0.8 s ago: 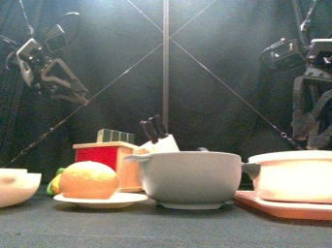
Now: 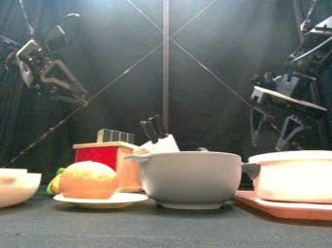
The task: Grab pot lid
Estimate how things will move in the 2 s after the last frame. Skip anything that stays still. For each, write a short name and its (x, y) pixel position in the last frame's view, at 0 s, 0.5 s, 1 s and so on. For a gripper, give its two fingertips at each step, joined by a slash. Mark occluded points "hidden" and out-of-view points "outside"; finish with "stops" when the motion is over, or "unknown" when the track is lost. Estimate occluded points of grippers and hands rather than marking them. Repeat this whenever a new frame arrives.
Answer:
right gripper: (254, 146)/(278, 151) (253, 172)/(274, 175) (254, 183)/(276, 185) (257, 183)/(272, 185) (260, 183)/(269, 185)

